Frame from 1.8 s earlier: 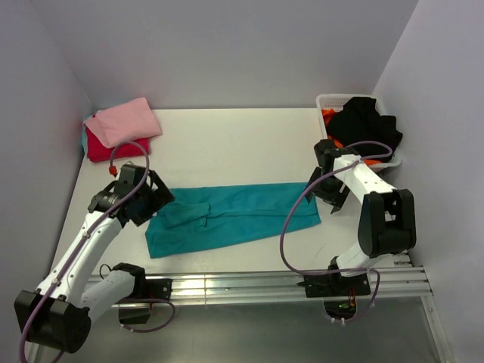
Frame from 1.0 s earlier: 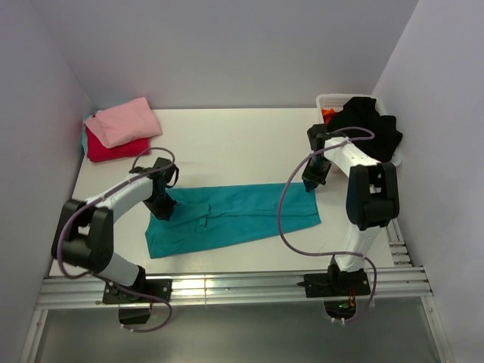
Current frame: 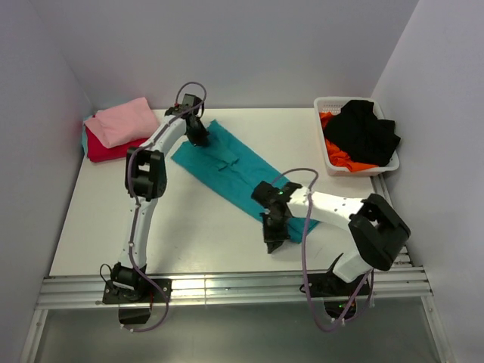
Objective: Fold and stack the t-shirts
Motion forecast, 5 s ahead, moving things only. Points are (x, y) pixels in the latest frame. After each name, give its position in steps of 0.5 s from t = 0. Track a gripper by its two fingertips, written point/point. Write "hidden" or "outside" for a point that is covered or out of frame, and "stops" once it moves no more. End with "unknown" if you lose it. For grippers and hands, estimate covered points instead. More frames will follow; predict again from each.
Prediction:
teal t-shirt: (242, 178) (252, 179) (255, 179) (255, 179) (255, 179) (254, 180) (251, 184) (234, 197) stops
robot's left gripper: (208, 145)/(208, 145) (216, 101)/(234, 90) (219, 209)/(241, 200) (248, 233)/(270, 227) (261, 239)/(281, 234) (277, 234)/(288, 230) (277, 234)/(277, 234) (221, 248)/(221, 248) (198, 242)/(224, 234) (206, 259)/(231, 253) (211, 267)/(224, 264)
robot's right gripper: (269, 251)/(269, 251) (236, 220)/(252, 217) (265, 201)/(281, 201) (287, 191)/(303, 194) (299, 201)/(315, 205) (303, 202)/(319, 205) (308, 207)/(323, 211) (293, 214)/(308, 218) (266, 235)/(287, 237) (262, 256)/(282, 258) (258, 257)/(273, 259)

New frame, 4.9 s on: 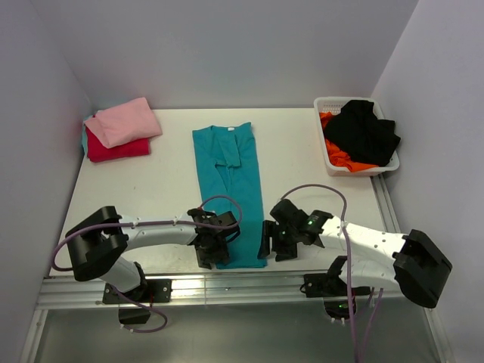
teal t-shirt: (231, 197) (231, 197) (230, 196) (228, 180) (227, 173) (226, 168) stops
robot's left gripper: (211, 267)/(224, 264) (213, 267)/(224, 264) (222, 265)/(222, 265) (224, 227)/(224, 227) (211, 191)/(211, 191) (199, 166)/(216, 157) (182, 160)/(202, 147) (188, 223)/(210, 210) (198, 208)/(218, 194) (199, 211)/(217, 198) (200, 210)/(213, 201)
robot's right gripper: (258, 257)/(275, 259) (255, 263)/(265, 264) (259, 263)/(259, 263) (253, 237)/(253, 237) (253, 195)/(253, 195) (237, 164)/(259, 166) (257, 167)/(281, 172) (257, 206)/(279, 212) (244, 190)/(264, 198) (245, 202)/(258, 207) (246, 205)/(251, 207)

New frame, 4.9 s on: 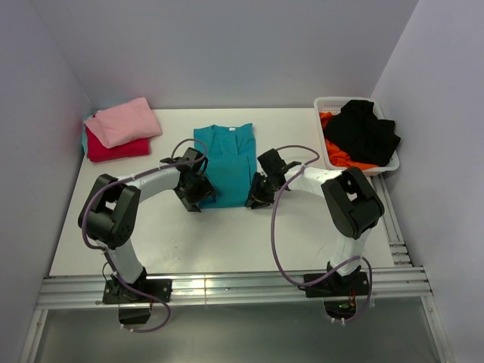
teal t-shirt: (226, 167) (226, 168) (226, 169) (228, 173) (232, 175) (235, 174) (235, 170) (237, 166) (237, 166) (236, 165) (225, 153)
robot's left gripper: (200, 210)/(214, 200) (201, 210)/(209, 204) (204, 206)/(204, 206) (202, 210)/(202, 210) (204, 205)/(204, 205) (210, 181)/(210, 181) (202, 145)/(221, 132) (176, 160)/(195, 146) (191, 178)/(208, 166) (208, 160)/(218, 151) (217, 150)/(217, 150)
robot's right gripper: (246, 205)/(251, 207) (249, 206)/(250, 207) (250, 206)/(250, 206) (252, 205)/(252, 205) (260, 206)/(260, 206) (258, 186)/(258, 186) (244, 128)/(261, 135) (266, 163)/(286, 174) (270, 165)/(291, 175) (279, 166)/(300, 176) (286, 167)/(306, 177)

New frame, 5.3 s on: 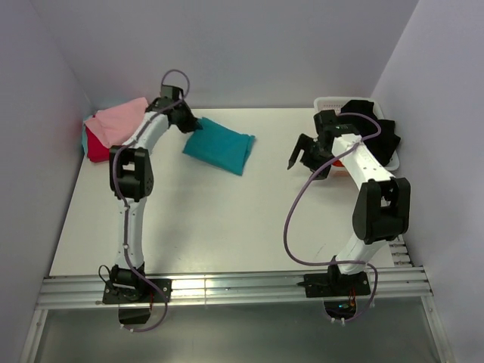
teal t-shirt: (219, 146) (168, 123) (142, 113) (131, 111) (125, 112) (123, 113) stops
robot's left gripper: (201, 128)/(201, 128) (148, 107)/(148, 107) (123, 92)/(123, 92) (101, 101)/(101, 101) (94, 104)/(94, 104) (90, 108)/(90, 108) (73, 132)/(88, 113) (68, 145)/(84, 125) (92, 120)/(111, 102) (106, 123)/(126, 105) (105, 123)/(125, 105)
robot's right gripper: (289, 168)/(309, 179) (288, 175)/(308, 185) (287, 176)/(306, 185) (285, 178)/(304, 187) (282, 178)/(300, 187) (277, 178)/(296, 187) (277, 177)/(295, 186) (272, 176)/(291, 185) (264, 177)/(285, 183) (275, 190)/(297, 195) (277, 190)/(299, 195)

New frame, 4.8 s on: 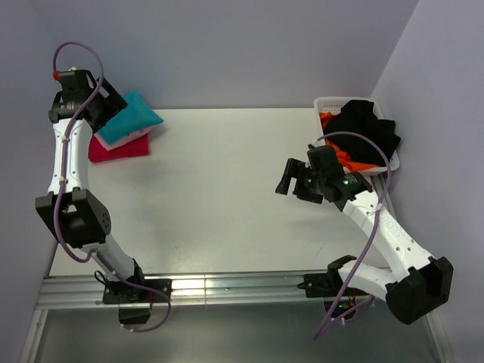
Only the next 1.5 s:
robot's left gripper: (105, 123)/(125, 105) (105, 124)/(126, 106) (99, 126)/(121, 108) (93, 125)/(116, 107)

